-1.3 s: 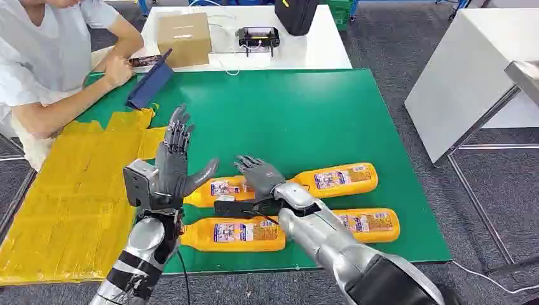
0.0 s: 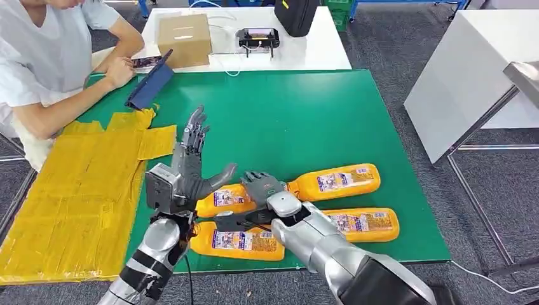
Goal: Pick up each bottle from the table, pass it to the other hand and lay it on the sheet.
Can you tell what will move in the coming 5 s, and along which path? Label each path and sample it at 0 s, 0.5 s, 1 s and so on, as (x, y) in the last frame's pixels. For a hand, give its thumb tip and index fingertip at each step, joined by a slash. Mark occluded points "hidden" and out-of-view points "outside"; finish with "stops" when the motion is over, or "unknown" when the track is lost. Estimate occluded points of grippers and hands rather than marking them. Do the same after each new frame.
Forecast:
orange detergent bottle: (235, 197) (289, 167) (342, 138) (368, 117) (286, 135) (217, 166) (197, 190) (200, 195) (195, 185) (186, 168) (135, 137)
orange detergent bottle: (332, 183) (338, 183) (343, 182) stops
left robot hand: (234, 165)/(201, 107) (231, 176)/(196, 118) (228, 187)/(191, 129) (224, 196)/(188, 137) (222, 199)/(190, 138) (221, 200)/(193, 135) (223, 204)/(197, 138) (225, 208)/(206, 157) (220, 196)/(205, 159) (213, 176)/(196, 142) (171, 158)/(173, 116)
right robot hand: (253, 208)/(242, 179) (285, 188)/(291, 165) (318, 168)/(340, 152) (333, 155)/(367, 142) (278, 174)/(305, 143) (235, 202)/(248, 158) (218, 221)/(220, 176) (216, 225)/(216, 182) (214, 227)/(217, 179) (212, 230)/(218, 174) (216, 230)/(227, 168)

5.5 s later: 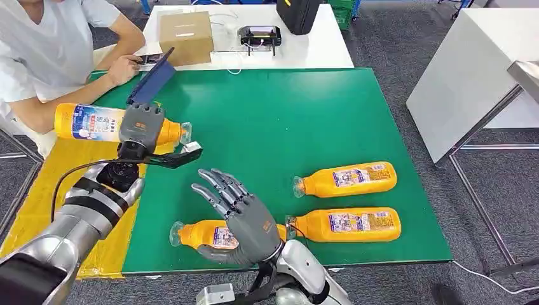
orange detergent bottle: (119, 126) (112, 144) (119, 160) (135, 170) (136, 177) (135, 176) (134, 145) (142, 95) (157, 84) stops
orange detergent bottle: (230, 238) (230, 238) (230, 238) (230, 238) (230, 238) (230, 237) (231, 233) (233, 227) (239, 216) (240, 209) (236, 210)
left robot hand: (163, 142)/(160, 104) (152, 153)/(150, 123) (150, 164)/(149, 138) (160, 170)/(158, 146) (167, 166)/(150, 134) (168, 154)/(126, 103) (168, 155)/(113, 94) (171, 163)/(114, 97) (175, 168)/(119, 100) stops
right robot hand: (199, 249)/(192, 185) (199, 248)/(184, 190) (202, 245)/(182, 190) (209, 242)/(189, 189) (216, 246)/(198, 194) (227, 251)/(211, 202) (235, 254)/(219, 207) (248, 248)/(236, 201) (271, 231)/(265, 185) (277, 227)/(272, 186) (276, 224)/(268, 186)
human hand on the left: (134, 57)/(142, 60) (143, 57)/(150, 50) (147, 56)/(154, 44) (137, 48)/(143, 44) (111, 58)/(118, 68) (89, 116)/(92, 135) (108, 141)/(110, 157) (135, 100)/(160, 109) (147, 94)/(173, 99) (132, 89)/(145, 96) (127, 57)/(134, 62)
human hand on the right: (103, 65)/(95, 71) (103, 65)/(95, 71) (103, 65)/(95, 71) (103, 65)/(95, 71) outside (91, 72)/(83, 83) (92, 70)/(84, 81) (94, 68)/(87, 76) (96, 67)/(88, 74) (98, 67)/(91, 73) (100, 65)/(92, 72)

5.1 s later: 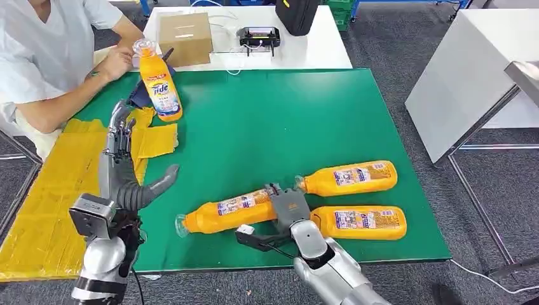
orange detergent bottle: (235, 211) (227, 194) (268, 151) (261, 151) (242, 161) (216, 180) (199, 186) (180, 167) (159, 142) (137, 139) (115, 171)
left robot hand: (177, 166)/(123, 101) (179, 167)/(128, 101) (184, 173)/(133, 107) (206, 192)/(164, 130) (231, 214)/(202, 157) (232, 212)/(216, 143) (225, 208)/(219, 147) (205, 187)/(202, 135) (181, 162)/(180, 117) (158, 154)/(157, 118) (135, 172)/(131, 149)
right robot hand: (275, 224)/(267, 185) (266, 213)/(267, 174) (293, 187)/(313, 150) (284, 188)/(305, 149) (266, 195)/(284, 153) (254, 211)/(258, 164) (234, 217)/(239, 173) (245, 209)/(267, 160) (265, 197)/(308, 142) (279, 186)/(338, 127) (285, 176)/(352, 117)

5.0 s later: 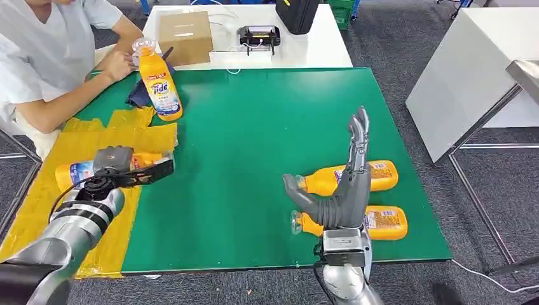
orange detergent bottle: (115, 171) (119, 176) (123, 178) (127, 175) (126, 174) (127, 164) (128, 115) (127, 86) (123, 88) stops
left robot hand: (135, 172)/(131, 149) (145, 172)/(137, 147) (139, 155)/(102, 120) (110, 153)/(33, 123) (181, 208)/(153, 156) (194, 219)/(171, 163) (199, 217)/(178, 160) (202, 215)/(182, 157) (202, 210)/(181, 155) (201, 206)/(181, 152) (197, 207)/(176, 154)
right robot hand: (285, 176)/(352, 117) (279, 177)/(340, 117) (282, 179)/(338, 123) (295, 183)/(330, 130) (332, 184)/(344, 133) (346, 181)/(354, 138) (343, 187)/(341, 152) (346, 190)/(340, 159) (358, 188)/(358, 158) (371, 187)/(375, 156) (363, 186)/(366, 152)
human hand on the left: (128, 53)/(136, 59) (130, 54)/(138, 59) (130, 55)/(138, 59) (131, 50)/(138, 55) (129, 59)/(133, 68) (134, 143)/(134, 158) (125, 103)/(137, 115) (116, 75)/(132, 86) (104, 65)/(118, 75) (92, 56)/(104, 65) (94, 48)/(104, 62)

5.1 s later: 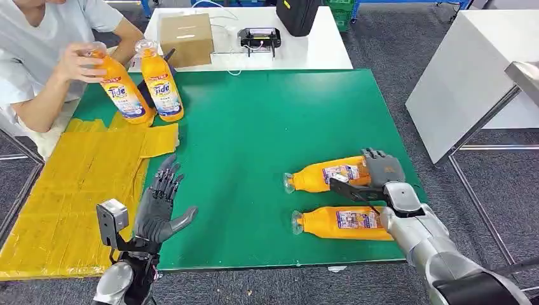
orange detergent bottle: (336, 174) (325, 171) (323, 169) (323, 169) (316, 180) (314, 182) (312, 175) (312, 155) (326, 131) (317, 132) (238, 162)
left robot hand: (196, 208)/(174, 155) (196, 210)/(174, 158) (195, 210)/(174, 157) (200, 204)/(179, 148) (211, 199)/(195, 142) (213, 198)/(197, 142) (213, 200)/(195, 144) (210, 206)/(189, 150) (205, 211)/(183, 155) (206, 212)/(183, 154) (214, 209)/(192, 145)
right robot hand: (360, 185)/(363, 151) (347, 187)/(341, 146) (345, 183)/(338, 152) (347, 182)/(337, 151) (335, 189)/(327, 158) (334, 191)/(326, 163) (334, 189)/(328, 160) (334, 178)/(334, 145) (335, 165)/(347, 130) (311, 162)/(338, 137) (248, 189)/(261, 156)
human hand on the left: (94, 46)/(104, 61) (113, 53)/(125, 60) (123, 56)/(133, 62) (131, 56)/(141, 58) (131, 58)/(140, 62) (133, 62)/(141, 66) (133, 63)/(142, 67) (132, 58)/(140, 62) stops

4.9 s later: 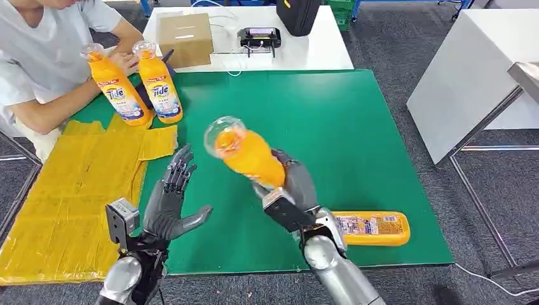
orange detergent bottle: (248, 156) (205, 183) (203, 186) (200, 185) (195, 173) (180, 157) (148, 166) (127, 176) (124, 178) (125, 172) (125, 170)
left robot hand: (211, 208)/(189, 146) (221, 211)/(201, 144) (220, 211)/(202, 146) (219, 205)/(207, 151) (215, 191)/(200, 144) (203, 172)/(186, 131) (177, 175)/(170, 145) (158, 180)/(157, 157) (152, 180)/(153, 154) (161, 171)/(158, 143) (162, 162)/(138, 121)
right robot hand: (254, 183)/(273, 151) (228, 208)/(225, 173) (226, 212)/(223, 176) (226, 214)/(227, 174) (231, 204)/(244, 153) (247, 191)/(276, 130) (258, 188)/(290, 125) (264, 185)/(294, 123) (262, 189)/(288, 129) (266, 205)/(278, 148) (283, 232)/(287, 179)
human hand on the left: (131, 55)/(138, 59) (131, 56)/(139, 60) (131, 56)/(139, 60) (131, 56)/(139, 59) (130, 55)/(138, 61) (130, 56)/(137, 63) (129, 57)/(136, 64) (129, 57)/(137, 65) (128, 56)/(135, 65) (60, 17)/(69, 22) (95, 95)/(94, 110)

